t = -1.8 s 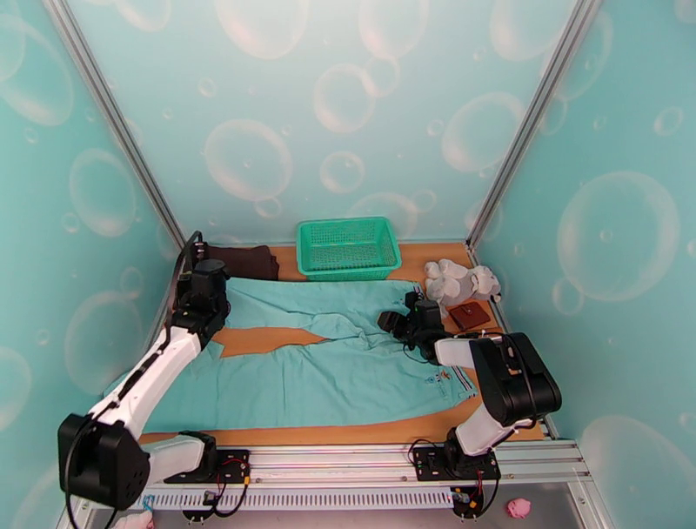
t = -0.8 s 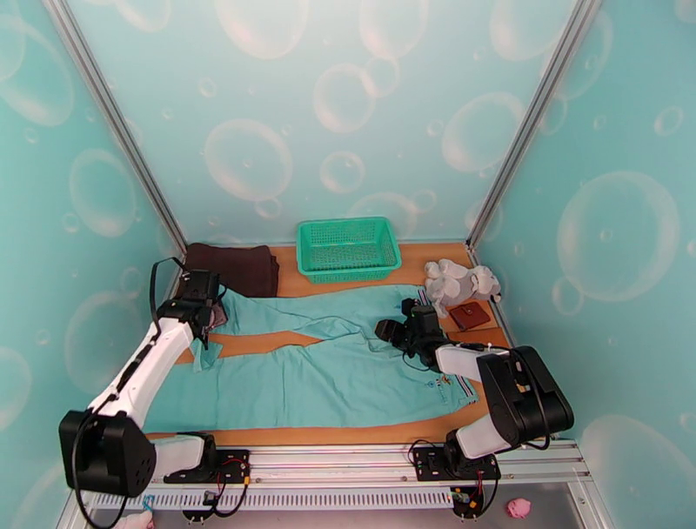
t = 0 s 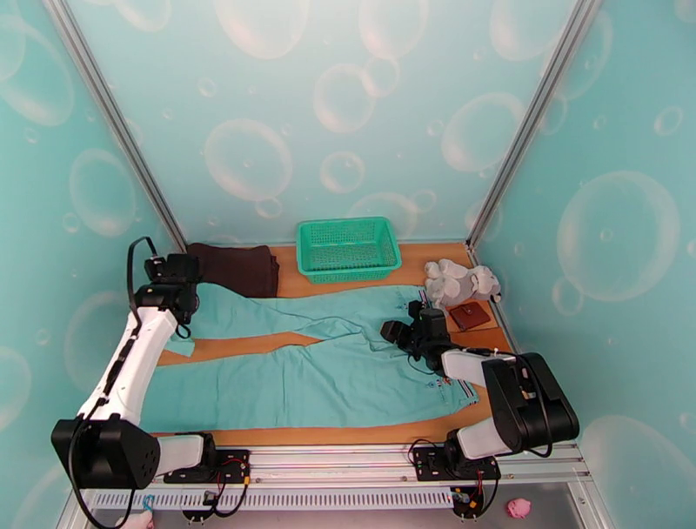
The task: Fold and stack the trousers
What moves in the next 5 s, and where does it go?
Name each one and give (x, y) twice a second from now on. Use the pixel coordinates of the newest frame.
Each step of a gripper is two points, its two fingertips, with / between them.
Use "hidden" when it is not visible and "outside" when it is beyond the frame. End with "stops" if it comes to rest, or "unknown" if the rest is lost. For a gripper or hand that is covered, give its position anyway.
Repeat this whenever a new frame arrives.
left gripper: (190, 285)/(194, 287) (181, 295)/(185, 297) (175, 299)/(178, 301) (196, 298)/(201, 304) (225, 313)/(231, 322) (225, 326)/(230, 334) (222, 334)/(226, 341) (220, 328)/(225, 336) (257, 319)/(261, 328) (262, 306)/(267, 312) (243, 305)/(251, 312)
right gripper: (382, 334)/(385, 328) (387, 337)/(390, 330) (388, 338)/(391, 331) (372, 327)/(375, 321) (356, 315)/(358, 308) (357, 310)/(359, 303) (359, 306)/(361, 300) (359, 309)/(361, 303) (353, 315)/(354, 308) (350, 320)/(351, 313) (350, 322)/(351, 316)

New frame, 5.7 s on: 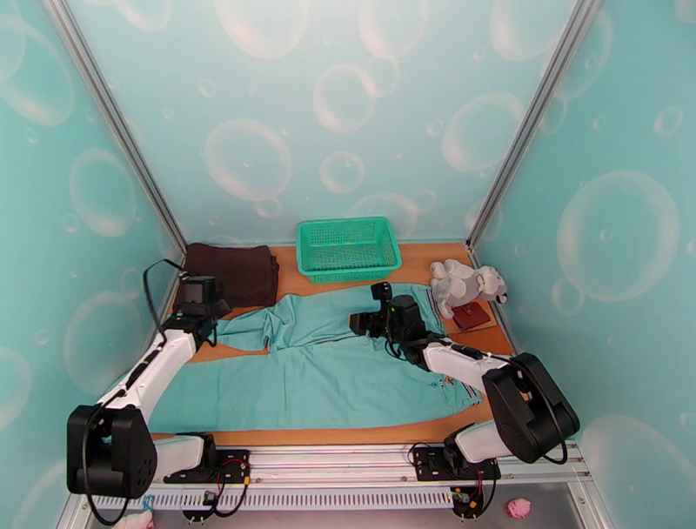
left gripper: (217, 304)/(229, 312) (209, 324)/(220, 334) (206, 320)/(215, 330) (205, 318)/(214, 326) (208, 321)/(212, 324) (206, 318)/(209, 321) (202, 311)/(205, 314) (197, 301)/(200, 304) (194, 295)/(197, 298) (194, 304)/(197, 309) (194, 314)/(198, 319)

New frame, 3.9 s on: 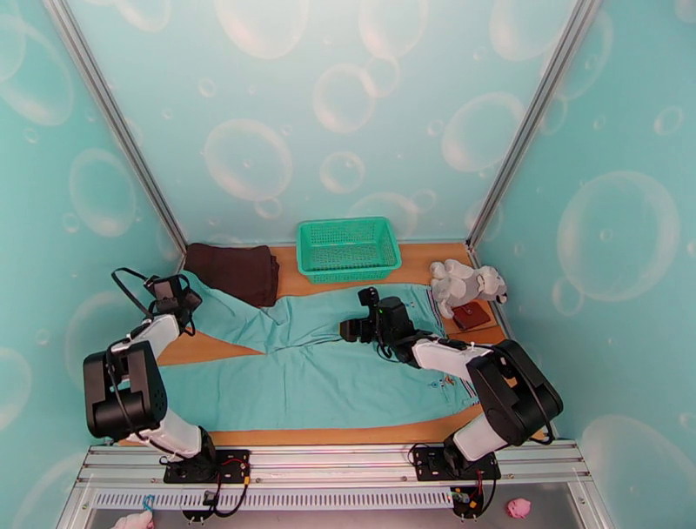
left gripper: (194, 293)/(197, 296) (194, 302)/(197, 307) (194, 312)/(198, 317) (223, 315)/(228, 322) (251, 319)/(256, 327) (244, 323)/(249, 331) (239, 320)/(243, 327) (240, 321)/(245, 329) (177, 315)/(185, 322) (181, 311)/(188, 317) (178, 309)/(182, 312)
right gripper: (340, 334)/(341, 328) (346, 330)/(347, 323) (352, 325)/(353, 319) (350, 322)/(351, 315) (350, 321)/(352, 314) (350, 323)/(352, 316) (339, 323)/(340, 317) (351, 318)/(352, 312) (349, 321)/(350, 314) stops

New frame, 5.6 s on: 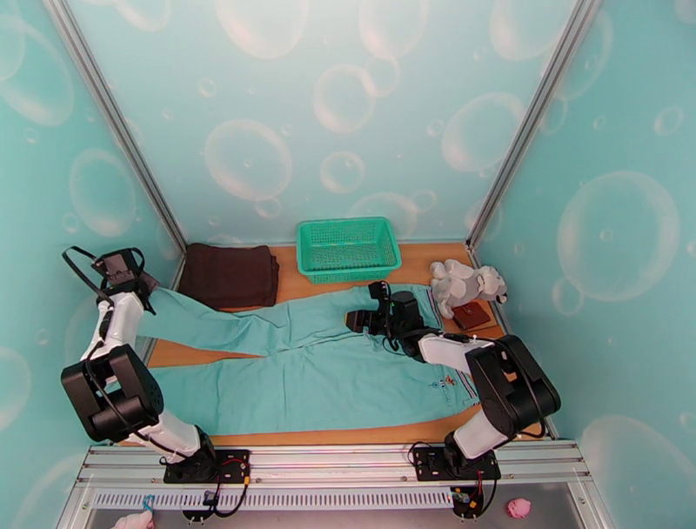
left gripper: (152, 285)/(155, 288) (140, 284)/(143, 287) (128, 282)/(131, 285) (134, 282)/(136, 285) (140, 282)/(142, 285) stops
right gripper: (346, 323)/(347, 317) (332, 333)/(333, 326) (318, 343)/(319, 336) (360, 315)/(363, 305) (390, 294)/(396, 281) (388, 297)/(394, 284) (396, 294)/(398, 291) (403, 289)/(405, 286) (409, 285)/(412, 282) (413, 282)/(416, 279) (419, 280)/(421, 277)

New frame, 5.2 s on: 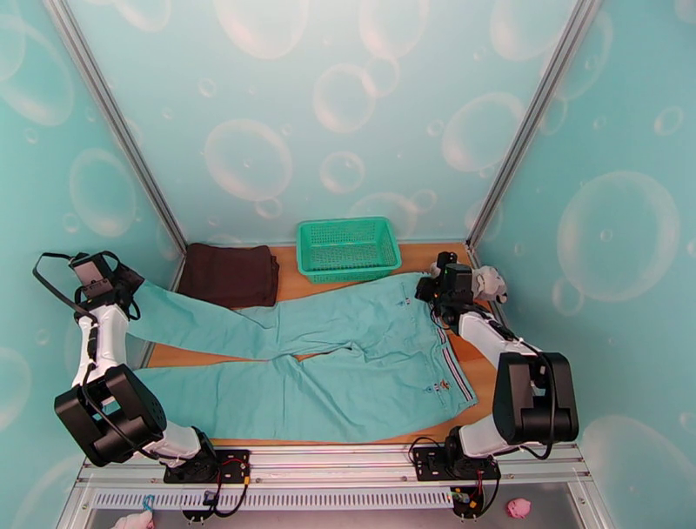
teal trousers: (290, 366) (291, 359) (291, 352) (290, 345) (289, 340) (287, 340) (286, 339) (285, 345) (286, 349) (289, 353) (295, 359)
left gripper: (139, 279)/(141, 282) (123, 280)/(125, 284) (111, 283)/(113, 287) (101, 287)/(103, 290) (93, 288)/(95, 291) (89, 288)/(92, 291) (85, 287)/(88, 290) (88, 298)/(91, 300) (89, 309)/(92, 311) (103, 304)/(106, 307) (141, 289)/(144, 291)
right gripper: (422, 279)/(424, 275) (431, 274)/(434, 272) (440, 273)/(443, 271) (448, 273)/(452, 271) (455, 273)/(458, 271) (459, 273)/(462, 271) (463, 272)/(466, 271) (461, 285)/(464, 284) (462, 292)/(465, 291) (460, 303)/(463, 302) (469, 300)/(495, 299)

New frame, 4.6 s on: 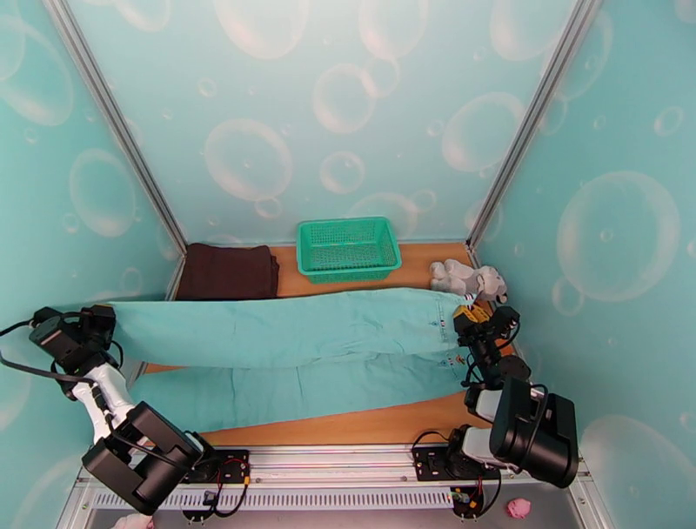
teal trousers: (289, 354) (297, 360) (304, 360) (306, 360) (306, 360) (306, 360) (305, 353) (303, 342) (301, 332) (299, 331) (295, 338)
left gripper: (107, 303)/(110, 305) (149, 285)/(152, 287) (177, 286)/(180, 288) (184, 286)/(187, 288) (186, 285)/(189, 287) (184, 286)/(187, 288) (168, 280)/(171, 282) (143, 270)/(146, 272) (117, 259)/(121, 262) (116, 262)/(119, 266) (110, 281)/(114, 284)
right gripper: (459, 306)/(462, 305) (471, 298)/(503, 297) (449, 278)/(463, 273) (432, 290)/(439, 278) (430, 295)/(434, 288) (432, 288)/(436, 285) (438, 275)/(441, 273) (447, 263)/(450, 261) (456, 250)/(459, 249) (447, 257)/(450, 256) (454, 274)/(458, 273)

